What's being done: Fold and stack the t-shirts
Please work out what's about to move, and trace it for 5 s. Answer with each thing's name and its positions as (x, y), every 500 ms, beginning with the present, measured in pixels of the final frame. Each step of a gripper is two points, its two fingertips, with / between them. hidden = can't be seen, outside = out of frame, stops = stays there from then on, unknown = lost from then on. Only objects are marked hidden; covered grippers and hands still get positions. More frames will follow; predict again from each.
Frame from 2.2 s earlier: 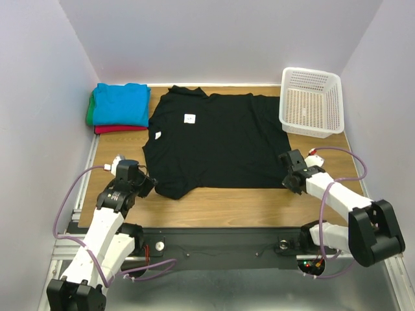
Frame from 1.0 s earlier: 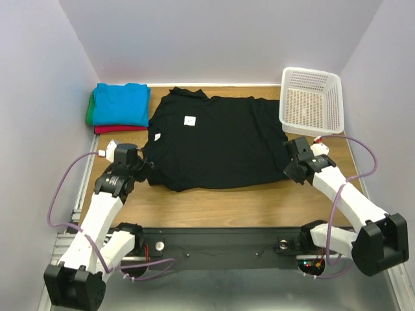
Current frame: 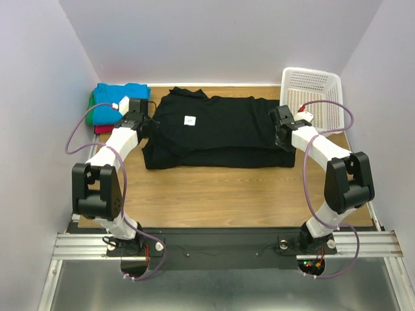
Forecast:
black t-shirt: (217, 131) (217, 130) (217, 130) (217, 130) (217, 142) (217, 156) stops
left gripper: (158, 123)/(158, 126) (166, 115)/(156, 127) (169, 124)/(156, 138) (177, 136)/(161, 150) (176, 150)/(160, 164) (172, 164)/(157, 179) (188, 169)/(171, 183) (197, 164)/(178, 178) (205, 149)/(186, 162) (205, 143)/(189, 154) (191, 165)/(178, 176)
right gripper: (276, 142)/(278, 144) (273, 138)/(278, 142) (266, 140)/(280, 149) (257, 149)/(275, 158) (261, 164)/(279, 174) (267, 180)/(284, 190) (268, 178)/(285, 189) (268, 180)/(285, 191) (268, 181)/(285, 192) (267, 178)/(285, 188) (265, 173)/(283, 180)

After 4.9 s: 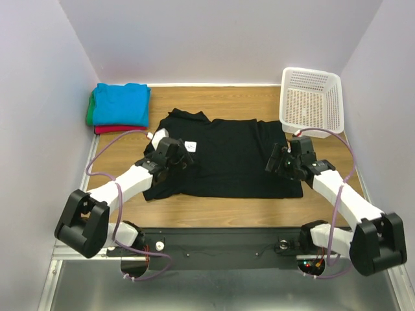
black t-shirt: (217, 159) (217, 161) (216, 166) (215, 168) stops
left gripper: (193, 162)/(180, 174) (184, 172)/(173, 184) (177, 176)/(165, 190) (174, 155)/(160, 171) (177, 114)/(163, 129) (177, 116)/(163, 127) (174, 117)/(165, 125) (172, 120)/(167, 125) (171, 121)/(168, 124) (170, 119)/(168, 122) (168, 127)/(165, 129)
right gripper: (266, 170)/(284, 178) (264, 180)/(281, 187) (267, 181)/(284, 188) (265, 162)/(283, 170) (253, 126)/(271, 133) (248, 119)/(265, 125) (246, 118)/(262, 123) (249, 120)/(261, 125) (254, 122)/(259, 125) (256, 123)/(260, 125) (258, 131)/(261, 133)

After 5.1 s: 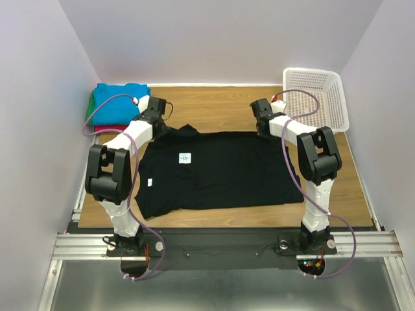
black t-shirt: (216, 171) (216, 176) (216, 180) (216, 182) (217, 182) (217, 183) (217, 183) (217, 183) (217, 182) (217, 179) (218, 179)
left gripper: (167, 130)/(165, 132) (163, 148)/(161, 151) (161, 163)/(159, 166) (160, 177)/(158, 179) (162, 186)/(160, 190) (165, 186)/(157, 195) (171, 170)/(156, 188) (177, 160)/(162, 174) (180, 152)/(165, 164) (180, 150)/(166, 162) (180, 149)/(166, 161)
right gripper: (258, 133)/(261, 135) (261, 146)/(264, 148) (266, 158)/(268, 160) (267, 163)/(271, 166) (268, 167)/(271, 170) (269, 172)/(273, 175) (270, 168)/(277, 174) (274, 165)/(282, 172) (279, 164)/(285, 170) (281, 165)/(286, 170) (282, 151)/(287, 155)

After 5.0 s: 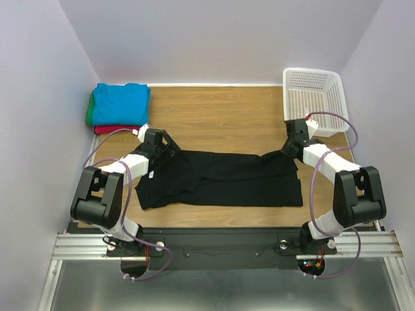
black t-shirt: (218, 179) (218, 179) (217, 179) (217, 179) (217, 179) (217, 179) (215, 176) (221, 167) (224, 162) (213, 165) (211, 165)
left gripper: (180, 149)/(166, 161) (179, 148)/(166, 160) (178, 141)/(163, 154) (176, 137)/(162, 151) (172, 136)/(158, 149) (172, 138)/(159, 151) (170, 149)/(164, 155) (186, 126)/(182, 130) (210, 105)/(206, 109) (218, 102)/(214, 106) (210, 130)/(202, 137)
right gripper: (282, 151)/(287, 155) (282, 152)/(286, 157) (279, 156)/(286, 162) (278, 158)/(285, 163) (279, 159)/(284, 163) (279, 160)/(284, 164) (279, 161)/(284, 165) (279, 172)/(283, 177) (267, 194)/(270, 199) (241, 217)/(243, 222) (237, 216)/(241, 220)

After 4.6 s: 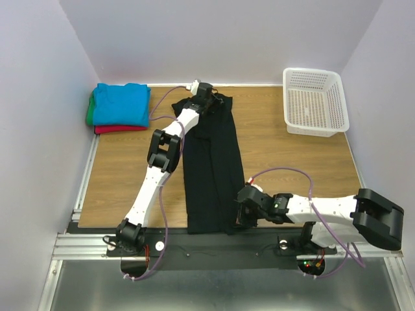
left gripper: (219, 101)/(215, 106) (209, 134)/(200, 142) (199, 167)/(186, 178) (193, 207)/(179, 217) (195, 225)/(185, 232) (192, 229)/(184, 233) (191, 229)/(186, 232) stops
right gripper: (237, 220)/(240, 225) (237, 215)/(241, 220) (237, 210)/(243, 214) (240, 214)/(248, 214) (236, 224)/(246, 220) (227, 240)/(239, 232) (225, 239)/(237, 232) (227, 237)/(235, 233) (224, 236)/(231, 232) (222, 234)/(228, 231) (220, 235)/(231, 231)

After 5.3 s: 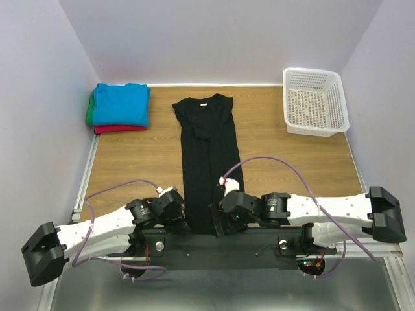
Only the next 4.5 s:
black t-shirt: (211, 165) (211, 165) (211, 165) (211, 165) (211, 165) (211, 165) (210, 164) (209, 158) (209, 144) (209, 139)
left gripper: (189, 229)/(187, 231) (189, 229)/(187, 231) (189, 229)/(187, 231) (189, 229)/(187, 231) (189, 229)/(187, 231) (189, 229)/(187, 231) (192, 221)/(190, 224) (194, 201)/(192, 204) (191, 164)/(189, 166) (191, 146)/(189, 149)
right gripper: (219, 236)/(233, 231) (224, 235)/(237, 230) (230, 231)/(243, 229) (241, 228)/(252, 228) (246, 230)/(253, 229) (247, 230)/(251, 230) (242, 224)/(245, 225) (234, 206)/(237, 207) (227, 170)/(230, 172) (226, 149)/(229, 151)

